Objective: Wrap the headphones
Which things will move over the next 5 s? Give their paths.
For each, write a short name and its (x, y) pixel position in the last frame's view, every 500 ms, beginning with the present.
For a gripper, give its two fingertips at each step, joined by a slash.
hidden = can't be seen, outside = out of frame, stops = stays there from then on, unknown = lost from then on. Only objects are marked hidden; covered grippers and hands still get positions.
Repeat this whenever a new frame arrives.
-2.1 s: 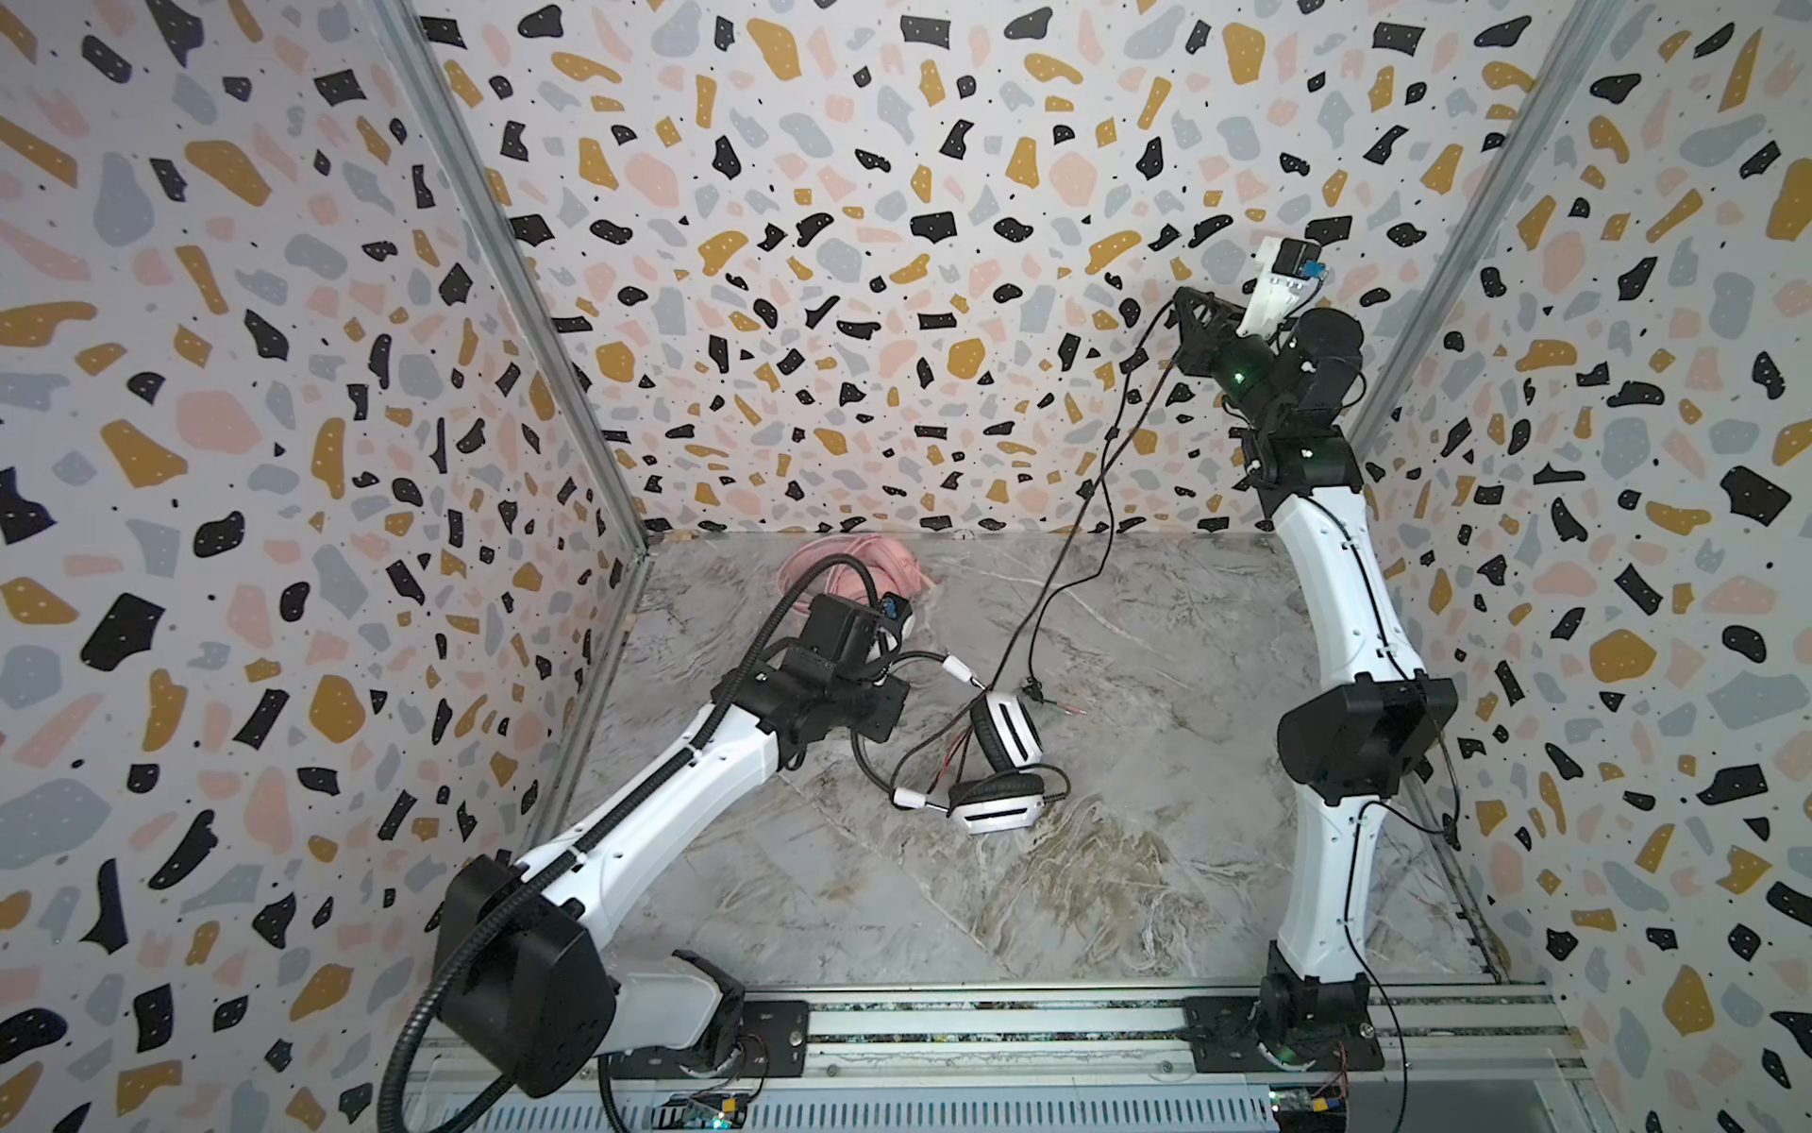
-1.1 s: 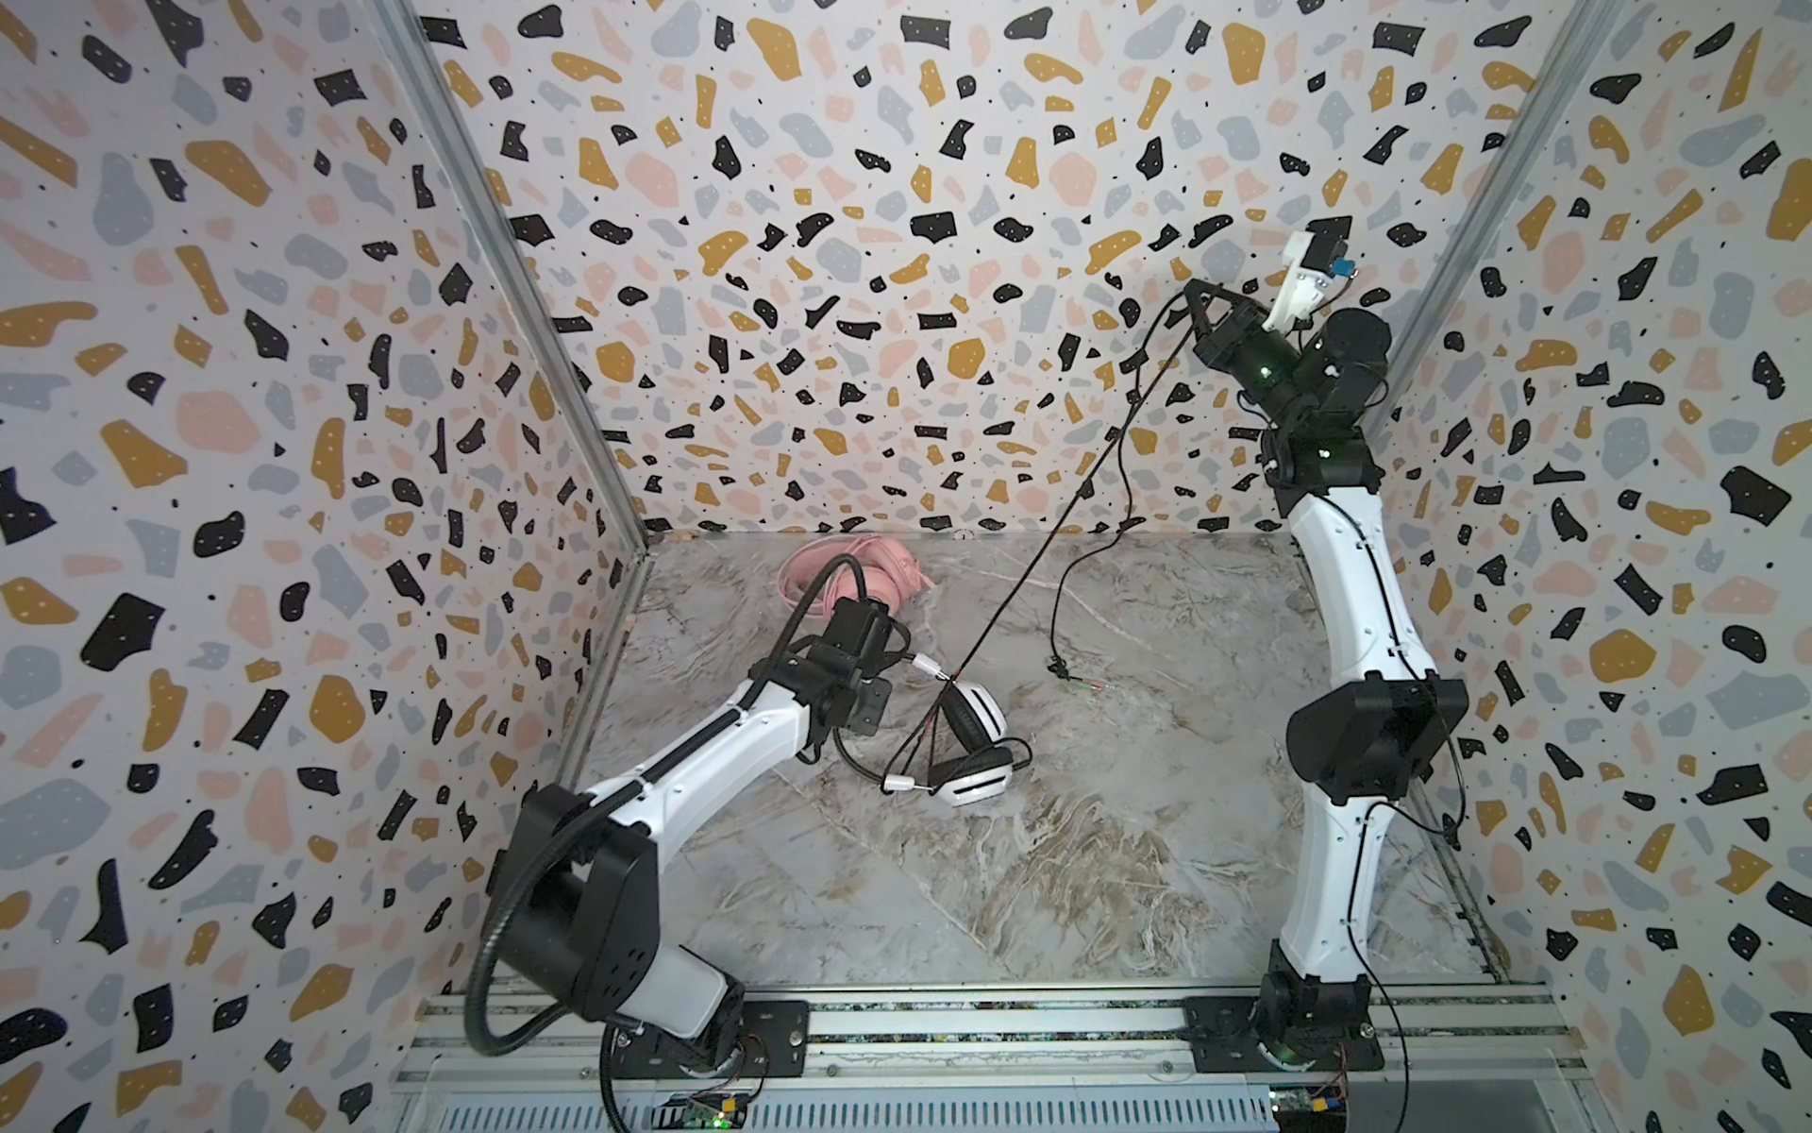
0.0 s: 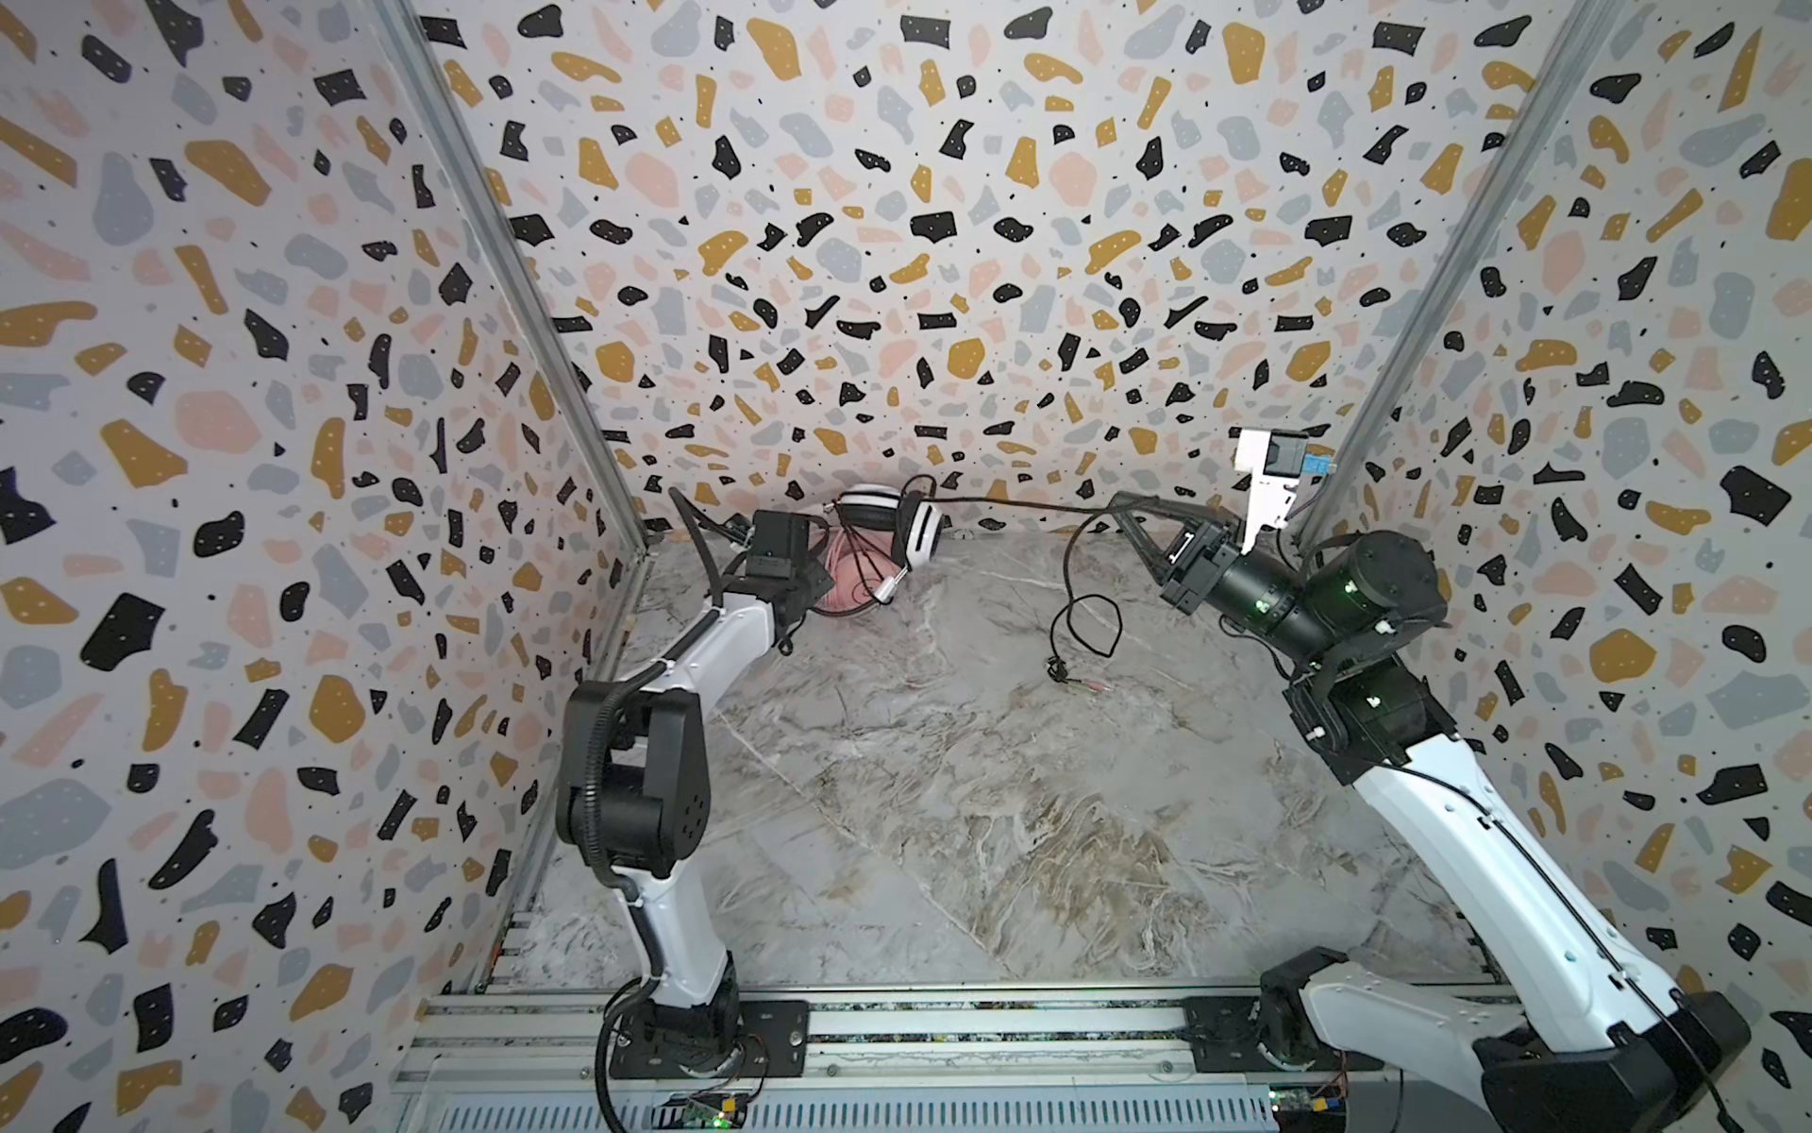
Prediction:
black and white wired headphones: (878, 541) (868, 507) (858, 472) (866, 466) (951, 575) (1042, 688) (1011, 701) (942, 597) (920, 574) (905, 549) (909, 501)
robot's left gripper: (803, 584)/(805, 582) (801, 527)/(802, 525) (781, 473)/(782, 471) (833, 476)/(834, 475) (910, 569)/(911, 569) (972, 671)/(974, 672) (937, 686)/(940, 687) (852, 602)/(855, 602) (811, 578)/(814, 578) (768, 551)/(770, 550) (812, 495)/(814, 494)
robot's right gripper: (1112, 500)/(1113, 499) (1061, 619)/(1062, 619) (1086, 647)/(1087, 647) (1120, 595)/(1121, 595) (1127, 485)/(1128, 485) (1087, 444)/(1089, 444) (1046, 519)/(1047, 518) (1051, 609)/(1053, 608) (1060, 593)/(1062, 592) (985, 666)/(986, 665) (933, 655)/(935, 653)

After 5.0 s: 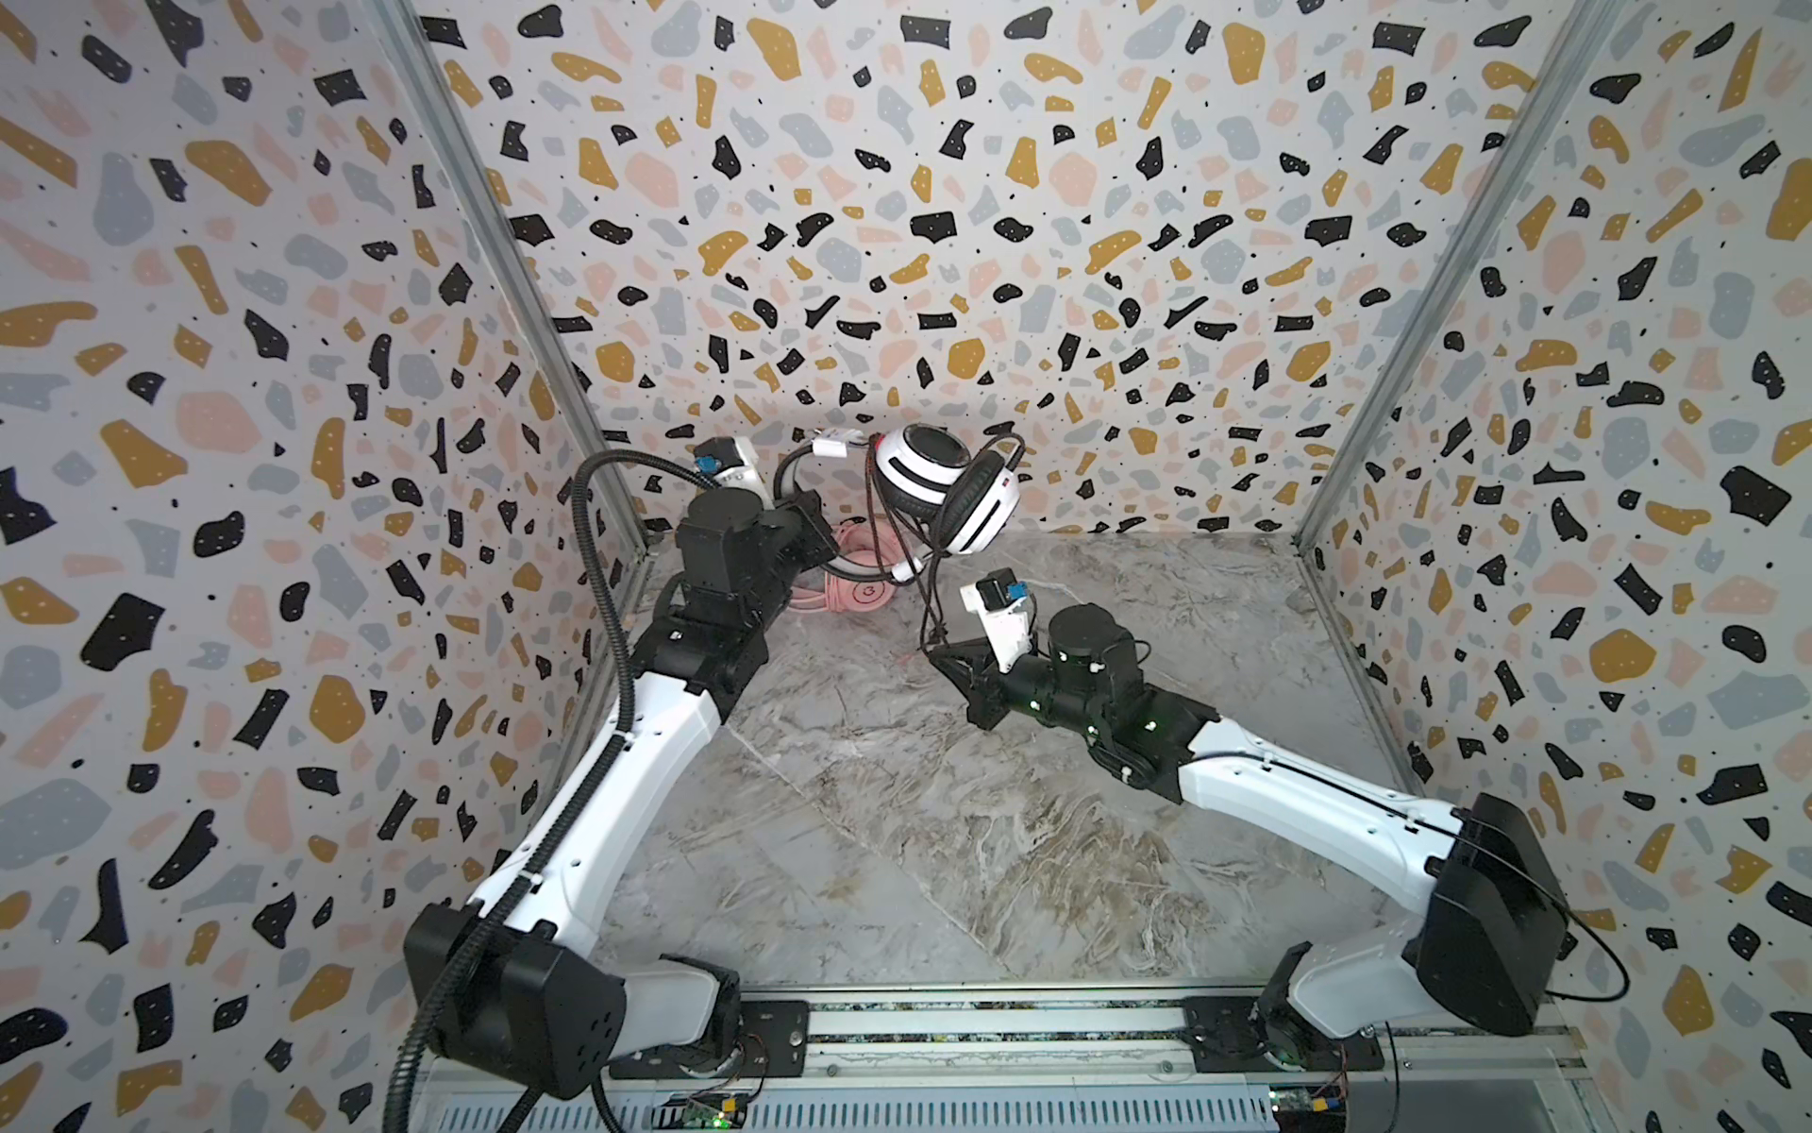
robot's right gripper: (933, 655)/(935, 653) (982, 625)/(1001, 612) (961, 619)/(993, 600) (929, 591)/(958, 575) (1001, 611)/(1026, 594) (961, 617)/(982, 596) (908, 627)/(920, 612) (964, 636)/(974, 626) (964, 654)/(982, 629) (930, 654)/(937, 644) (992, 501)/(993, 500)

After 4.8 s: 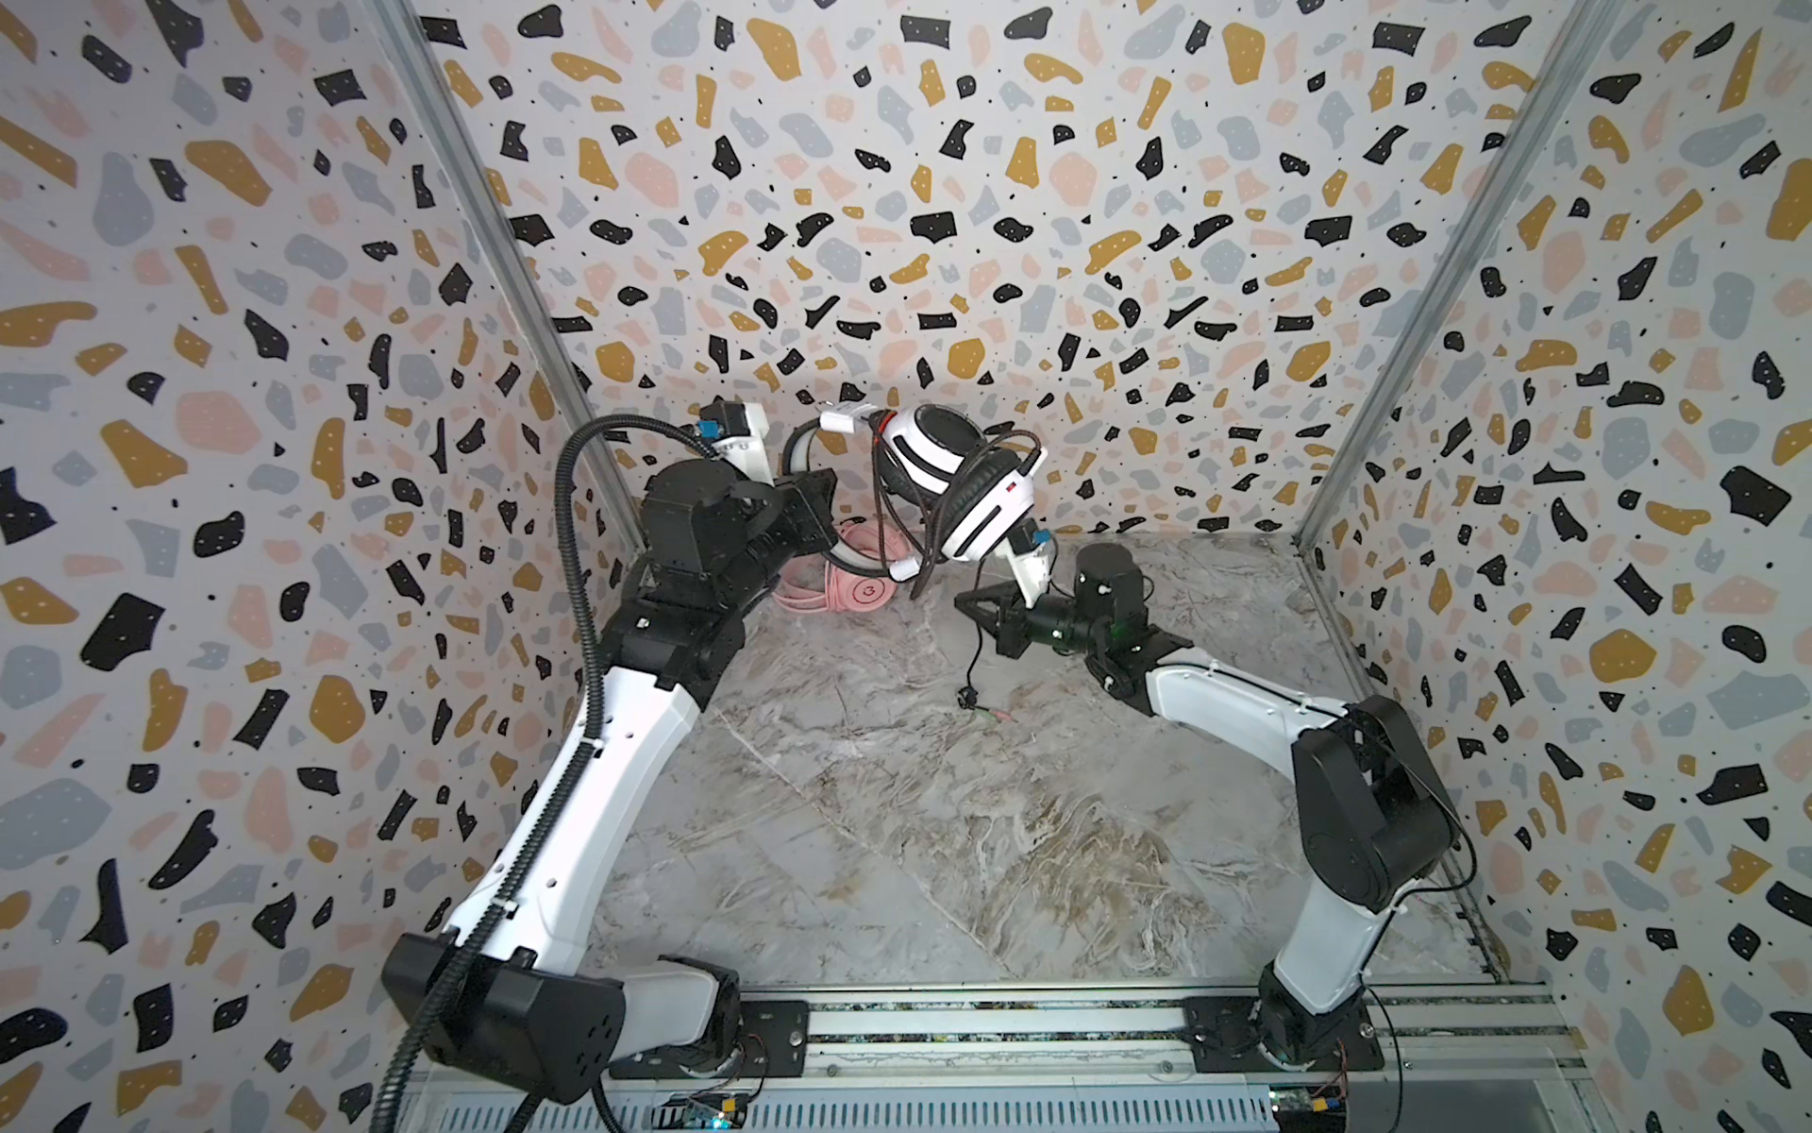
black and white wired headphones: (920, 493) (920, 515) (917, 531) (901, 527) (877, 498) (852, 458) (844, 450) (973, 582) (1012, 689) (999, 681) (955, 623)
robot's left gripper: (830, 475)/(833, 475) (835, 499)/(838, 498) (830, 514)/(833, 513) (811, 526)/(813, 525) (830, 495)/(831, 494) (805, 461)/(807, 460) (793, 450)/(795, 449) (918, 547)/(920, 548) (955, 651)/(958, 652) (921, 648)/(924, 649) (865, 613)/(867, 613)
robot's right gripper: (957, 598)/(958, 598) (1043, 339)/(1044, 339) (1099, 350)/(1101, 349) (1127, 350)/(1128, 349) (1076, 560)/(1077, 559) (1133, 599)/(1134, 599) (1169, 610)/(1170, 611) (1147, 484)/(1148, 484) (1122, 391)/(1124, 391) (1123, 388)/(1124, 388) (1093, 493)/(1094, 492)

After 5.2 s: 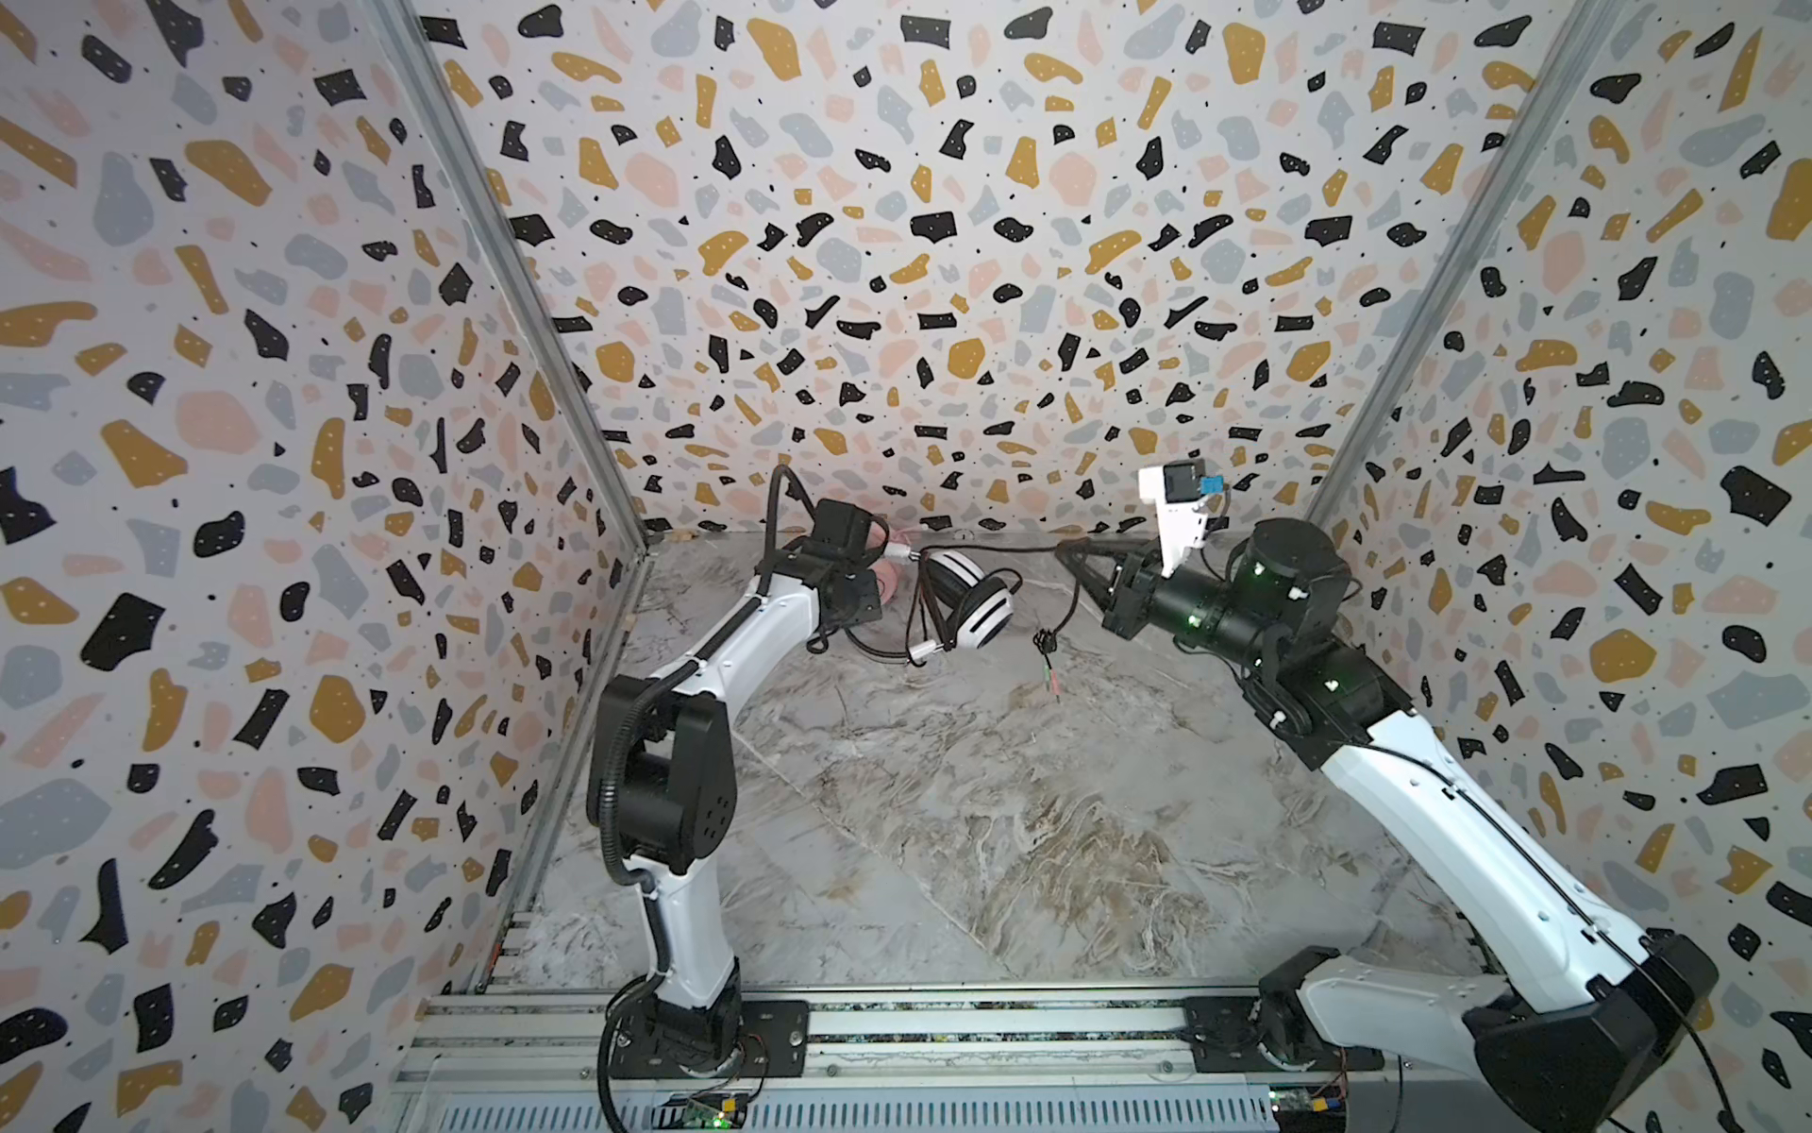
black and white wired headphones: (934, 600) (937, 541) (910, 485) (902, 482) (944, 555) (1002, 652) (1026, 715) (1020, 732) (1012, 729) stops
robot's left gripper: (849, 607)/(851, 606) (855, 565)/(857, 564) (849, 521)/(850, 520) (864, 515)/(865, 514) (886, 558)/(887, 558) (948, 644)/(950, 644) (973, 685)/(974, 686) (972, 694)/(973, 695) (964, 695)/(966, 696) stops
robot's right gripper: (1056, 551)/(1057, 550) (1006, 673)/(1007, 672) (1007, 717)/(1008, 716) (1053, 672)/(1053, 671) (1051, 577)/(1052, 577) (1030, 519)/(1032, 518) (1054, 529)/(1058, 528) (1077, 544)/(1084, 544) (975, 712)/(999, 704) (950, 742)/(977, 720) (975, 743)/(985, 734)

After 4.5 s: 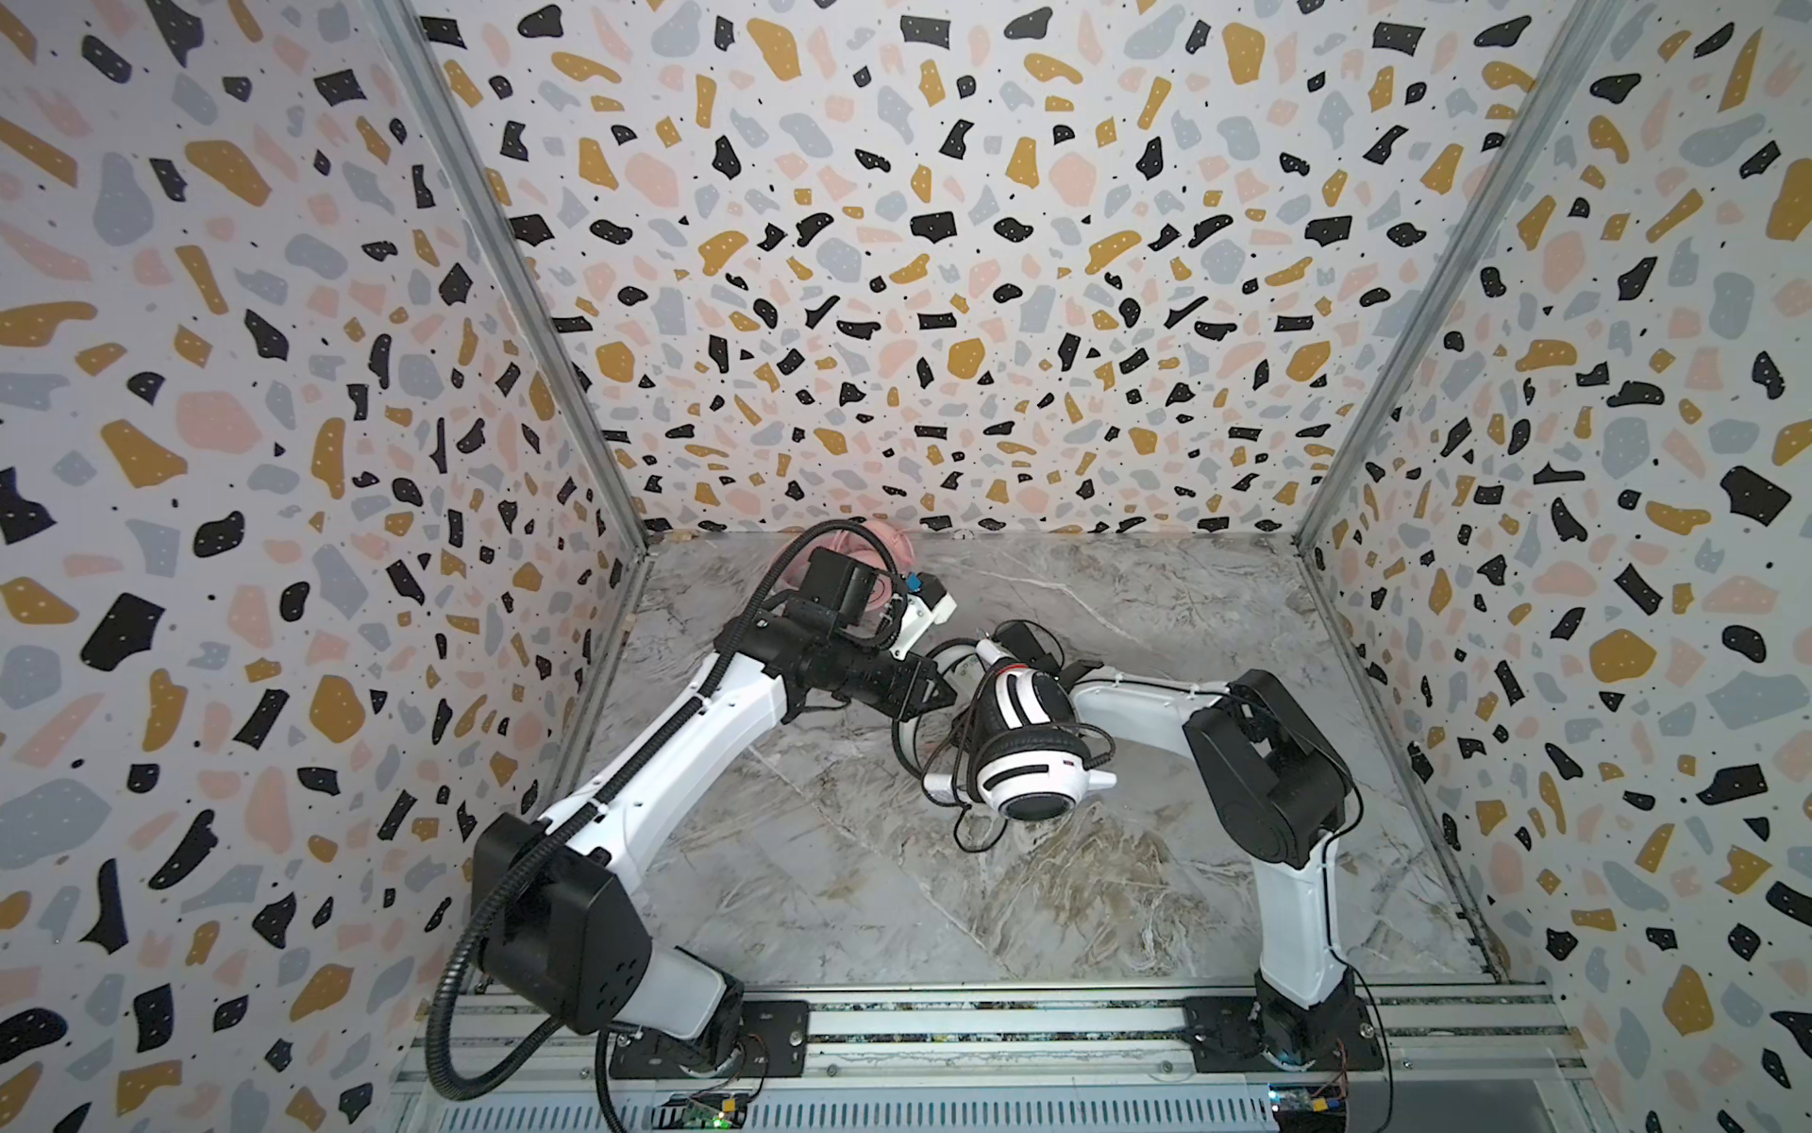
black and white wired headphones: (1002, 734) (1001, 728) (995, 736) (982, 762) (977, 751) (963, 708) (930, 594) (914, 573) (935, 647) (958, 736) (946, 680)
robot's left gripper: (953, 698)/(955, 699) (951, 691)/(953, 692) (945, 697)/(947, 698) (914, 748)/(916, 749) (908, 739)/(910, 739) (898, 707)/(900, 707) (893, 611)/(894, 610) (887, 575)/(888, 574) (897, 690)/(898, 690) (902, 748)/(904, 747) (875, 685)/(877, 684)
robot's right gripper: (950, 742)/(977, 720) (978, 741)/(985, 734) (1004, 649)/(1011, 646) (1023, 485)/(1031, 482) (1014, 475)/(1022, 472) (937, 674)/(940, 667) (1000, 688)/(1005, 685) (1010, 621)/(1011, 621) (995, 650)/(995, 650) (1014, 698)/(1014, 698) (1049, 669)/(1050, 671)

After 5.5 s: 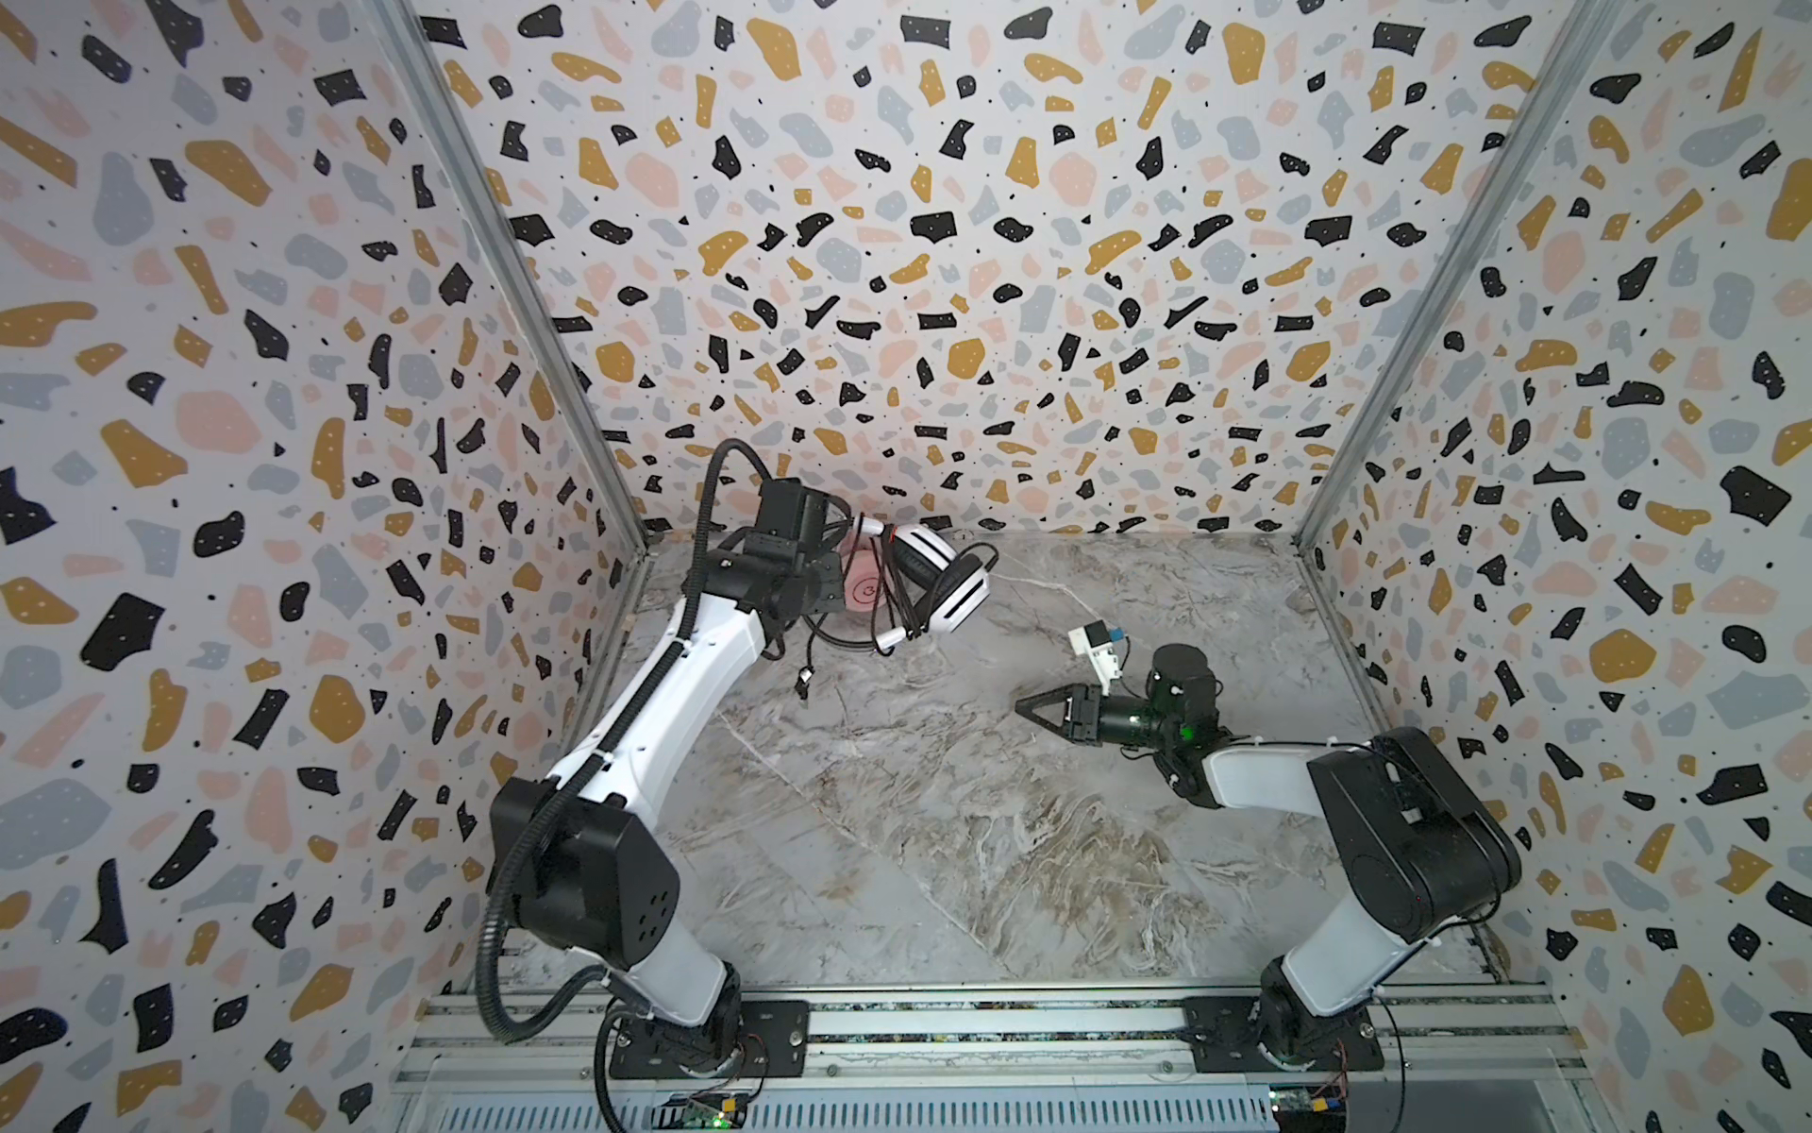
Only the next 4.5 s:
black and white wired headphones: (909, 581) (928, 557) (931, 553) (926, 557) (924, 562) (925, 564) (927, 567) (931, 581) (940, 625) (948, 674)
robot's left gripper: (811, 584)/(814, 584) (847, 577)/(849, 576) (860, 568)/(862, 567) (855, 567)/(857, 566) (843, 594)/(845, 593) (839, 597)/(842, 596) (841, 598)/(843, 597) (864, 600)/(866, 599) (887, 666)/(889, 665) (888, 713)/(889, 712)
robot's right gripper: (1014, 708)/(1019, 711) (911, 752)/(924, 733) (856, 674)/(888, 653) (854, 656)/(863, 651) (974, 646)/(980, 643) (1008, 649)/(1015, 646) (999, 667)/(1006, 664) (986, 644)/(992, 642) (992, 641)/(995, 639) (989, 688)/(991, 688)

